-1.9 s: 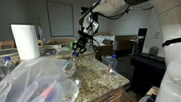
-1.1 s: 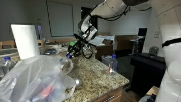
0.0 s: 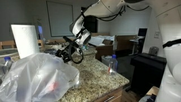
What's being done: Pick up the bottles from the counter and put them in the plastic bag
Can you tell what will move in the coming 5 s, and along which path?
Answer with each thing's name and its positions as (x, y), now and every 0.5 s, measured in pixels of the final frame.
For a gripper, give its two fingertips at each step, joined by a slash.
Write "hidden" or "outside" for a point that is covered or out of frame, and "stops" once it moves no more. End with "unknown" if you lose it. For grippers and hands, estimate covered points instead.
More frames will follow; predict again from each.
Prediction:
clear bottle with blue cap: (49, 70) (48, 76) (49, 77) (51, 77) stops
gripper: (56, 65)/(53, 62) (57, 66)/(51, 61) (64, 60)/(54, 54) (80, 52)/(71, 48) (98, 43)/(87, 41) (111, 39)/(100, 39) (111, 39)/(100, 39) (114, 43)/(103, 43) (120, 47)/(109, 48) (121, 52)/(110, 53) (117, 54)/(108, 53)

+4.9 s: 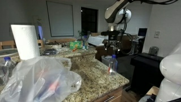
clear bottle with blue cap: (51, 78) (51, 78) (51, 78) (51, 78) (51, 78) (51, 78) (51, 78) (51, 78) (50, 78) (49, 78) (48, 79)
clear bottle with blue cap: (113, 65) (113, 65) (113, 66) (113, 66) (107, 62) (94, 58) (83, 60) (73, 63) (65, 64) (56, 64) (45, 66)
translucent plastic bag: (40, 80) (40, 80) (40, 80) (40, 80) (40, 80) (40, 80) (40, 80) (39, 80) (37, 79) (35, 78) (33, 77)
gripper: (117, 54)/(108, 53) (118, 56)/(109, 55) (116, 58)/(111, 57) (116, 58)/(112, 58) (111, 53)/(108, 52) (101, 50)/(98, 49) (91, 54)/(88, 52) (82, 55)/(78, 54) (75, 59)/(71, 58) (67, 58)/(64, 57) (56, 62)/(53, 60)

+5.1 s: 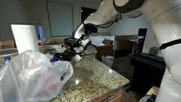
clear bottle with blue cap: (42, 67) (38, 70) (43, 74) (46, 78) (49, 80) (61, 82) (72, 84) (73, 85) stops
translucent plastic bag: (33, 77) (31, 77) (33, 78) (34, 79) (34, 79) (33, 79) (33, 79) (36, 80) stops
gripper: (54, 64)/(51, 62) (49, 66)/(45, 65) (54, 68)/(50, 67) (63, 71)/(59, 70) (58, 70)/(53, 70) (58, 70)/(50, 70) (63, 69)/(49, 68) (69, 64)/(56, 62) (94, 54)/(82, 55) (110, 59)/(98, 62) (109, 60)/(96, 62)

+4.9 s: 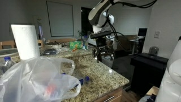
clear bottle with blue cap: (51, 80) (51, 80) (51, 80) (51, 80) (51, 80) (51, 80) (51, 80) (51, 80) (50, 79) (48, 79) (43, 79)
clear bottle with blue cap: (74, 85) (74, 85) (74, 85) (74, 85) (74, 85) (73, 85) (73, 85) (71, 83) (65, 77) (56, 80) (44, 80)
translucent plastic bag: (37, 80) (37, 80) (37, 80) (37, 80) (37, 80) (37, 80) (37, 80) (37, 80) (37, 80) (36, 80) (34, 79)
gripper: (112, 61)/(99, 63) (99, 62)/(88, 61) (98, 66)/(87, 64) (97, 77)/(87, 73) (91, 78)/(83, 73) (90, 82)/(82, 76) (88, 84)/(83, 80) (85, 82)/(83, 79) (81, 76)/(79, 74) (73, 81)/(70, 78) (60, 82)/(56, 80)

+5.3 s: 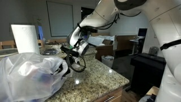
clear bottle with blue cap: (37, 77) (44, 74) (52, 70) (53, 73) (50, 75) (41, 77) (33, 78) (28, 78) (31, 83) (38, 83) (41, 81)
translucent plastic bag: (31, 77) (33, 78) (36, 78) (38, 79) (38, 80) (35, 79) (32, 79) (32, 78) (33, 78) (34, 77) (36, 78)
gripper: (52, 80)/(48, 77) (56, 79)/(51, 77) (68, 68)/(65, 66) (74, 68)/(71, 67) (68, 72)/(65, 71) (57, 75)/(53, 74) (44, 82)/(39, 82) (42, 80)/(33, 78) (48, 76)/(36, 74) (61, 69)/(50, 67) (70, 61)/(59, 60)

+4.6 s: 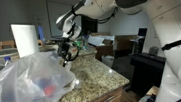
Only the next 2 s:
clear bottle with blue cap: (40, 82) (42, 80) stops
gripper: (63, 67)/(52, 66) (72, 59)/(61, 58) (86, 50)/(75, 50) (106, 41)/(94, 42) (116, 36)/(105, 38)

